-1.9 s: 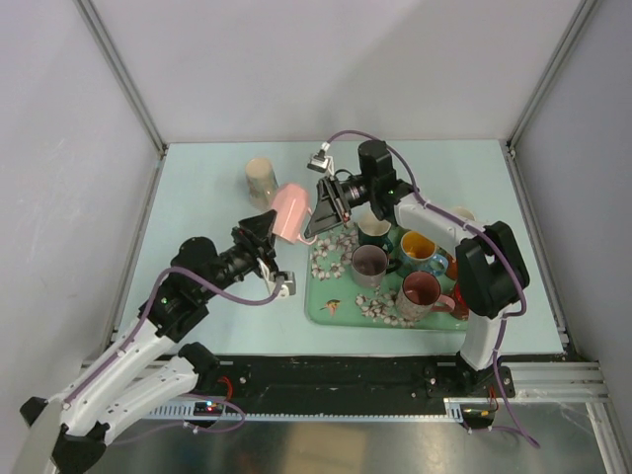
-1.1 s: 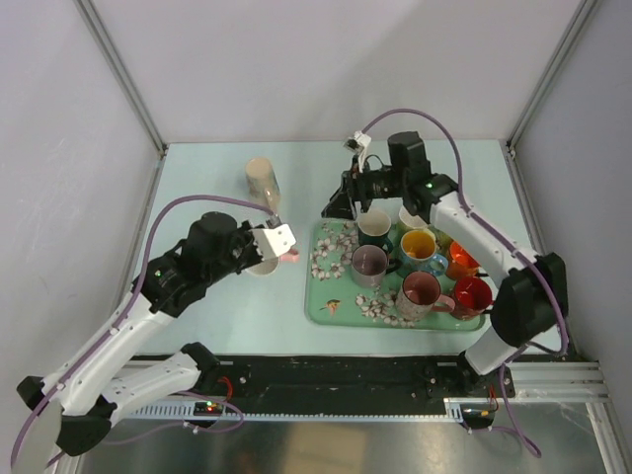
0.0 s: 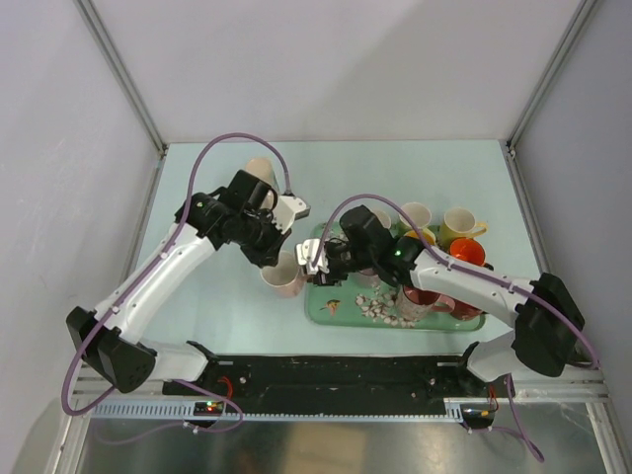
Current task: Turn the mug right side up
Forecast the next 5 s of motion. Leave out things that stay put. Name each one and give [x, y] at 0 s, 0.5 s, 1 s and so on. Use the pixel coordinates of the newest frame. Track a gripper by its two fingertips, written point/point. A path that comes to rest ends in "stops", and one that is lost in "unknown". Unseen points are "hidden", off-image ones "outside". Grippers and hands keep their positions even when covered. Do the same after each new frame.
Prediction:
pink mug: [285, 275] [314, 284] [343, 293] [346, 299] [341, 296] [333, 281] [332, 277] [336, 281] [345, 288] [353, 290] [368, 295]
robot's left gripper: [276, 262]/[276, 262] [270, 245]/[288, 265] [259, 232]/[281, 252] [261, 230]/[283, 250] [261, 230]/[284, 250] [259, 237]/[282, 257] [232, 245]/[258, 261] [218, 244]/[246, 255] stops
robot's right gripper: [307, 280]/[305, 263] [311, 280]/[311, 275] [364, 297]/[364, 293] [366, 306]/[367, 301] [372, 311]/[371, 287] [340, 301]/[336, 274] [320, 278]/[315, 254] [323, 282]/[316, 265] [328, 288]/[323, 279] [331, 296]/[323, 283] [352, 308]/[345, 299]

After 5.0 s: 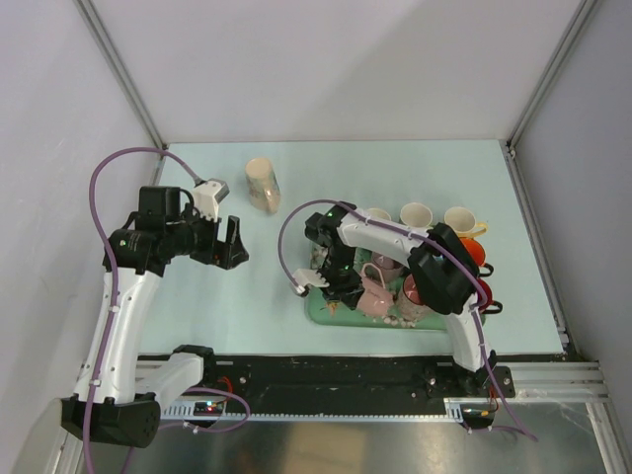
pink mug: [369, 295] [355, 281] [354, 285] [338, 264] [334, 260] [335, 263] [336, 263] [348, 274] [370, 288] [375, 290] [375, 290]
robot's left gripper: [220, 246]/[247, 255] [221, 246]/[249, 255] [219, 248]/[247, 258] [215, 249]/[244, 257] [215, 250]/[243, 257] [215, 248]/[243, 254] [212, 245]/[240, 251] [211, 247]/[239, 252] [214, 248]/[242, 251] [213, 231]/[241, 235] [218, 159]/[248, 161]
robot's right gripper: [353, 307]/[346, 299] [344, 296]/[343, 295] [338, 296]/[337, 295] [320, 262]/[320, 261] [321, 267]/[327, 252] [339, 275]/[336, 253] [344, 278]/[341, 264] [340, 272]/[340, 272] [371, 292]/[371, 292] [376, 304]/[373, 290] [368, 262]/[372, 242]

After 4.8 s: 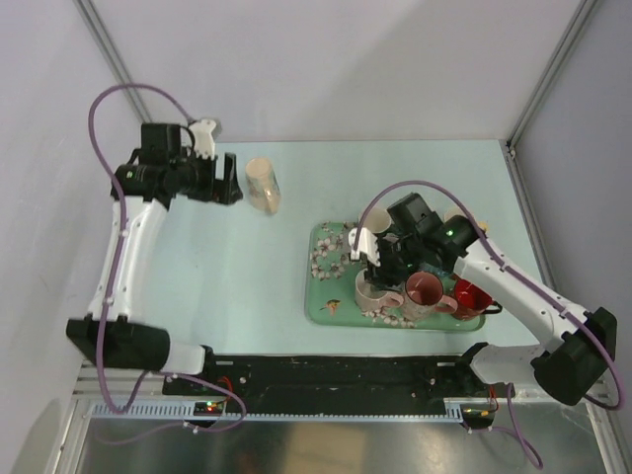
tall cream patterned mug: [263, 185] [265, 191] [267, 197] [269, 200] [270, 202] [272, 203] [273, 199] [273, 195] [272, 193] [271, 193] [269, 201]
robot's left gripper: [211, 189]/[242, 195] [235, 158]/[261, 157] [249, 179]/[267, 176] [254, 234]/[271, 227] [250, 226]/[269, 219] [254, 203]/[272, 196] [258, 193]/[275, 185] [257, 191]/[276, 182] [220, 166]/[241, 156] [215, 189]/[234, 176] [212, 186]/[231, 176]
robot's right gripper: [372, 288]/[370, 268] [362, 234]/[371, 216] [358, 241]/[367, 224] [336, 245]/[344, 227] [318, 236]/[325, 219] [319, 238]/[326, 221] [321, 240]/[328, 221] [305, 224]/[317, 205] [287, 204]/[303, 188] [277, 207]/[288, 198] [279, 206]/[282, 204]

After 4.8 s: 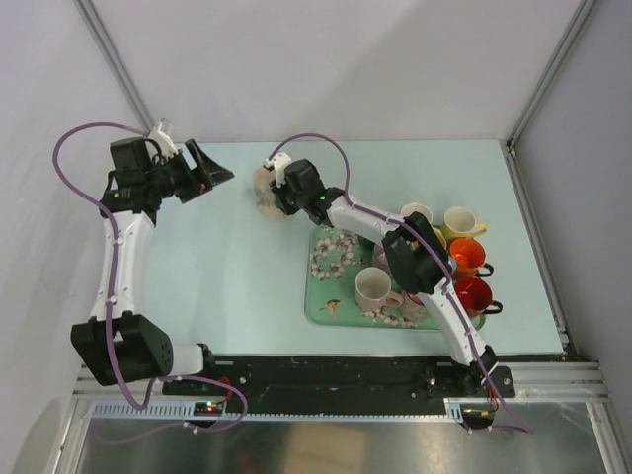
tall cream patterned mug: [271, 193] [267, 213] [264, 234] [264, 239] [270, 234] [271, 235] [271, 236] [273, 237] [269, 240] [260, 253] [263, 267]
robot's left gripper: [212, 186]/[232, 174] [202, 195]/[228, 197] [232, 250]/[244, 280] [251, 253]/[255, 278] [252, 240]/[252, 240] [244, 215]/[245, 216] [239, 222]/[245, 249] [261, 218]/[262, 228] [253, 226]/[254, 227] [247, 235]/[248, 236] [247, 256]/[248, 257]
robot's right gripper: [280, 204]/[282, 202] [284, 217]/[286, 215] [278, 241]/[280, 240] [276, 245]/[278, 245] [287, 245]/[289, 246] [282, 249]/[289, 249] [282, 246]/[290, 245] [285, 248]/[293, 247] [285, 229]/[296, 229] [309, 210]/[317, 196] [299, 265]/[294, 244]

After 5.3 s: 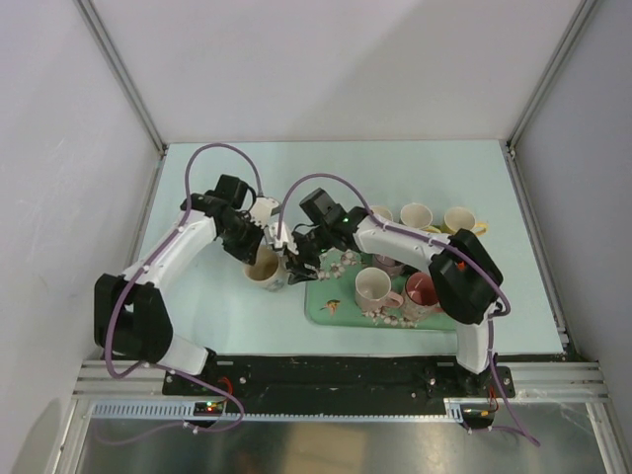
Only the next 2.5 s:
tall cream patterned mug: [266, 269] [278, 265] [307, 230] [325, 235] [328, 237] [330, 237]
robot's left gripper: [253, 262]/[254, 262] [244, 234]/[263, 244] [225, 207]/[246, 217] [227, 208]/[248, 217] [227, 208]/[248, 217] [214, 205]/[246, 216]
robot's right gripper: [290, 282]/[285, 261] [291, 266]/[291, 262] [322, 227]/[323, 222] [341, 241]/[343, 236] [342, 245]/[349, 233] [354, 212]/[379, 187]

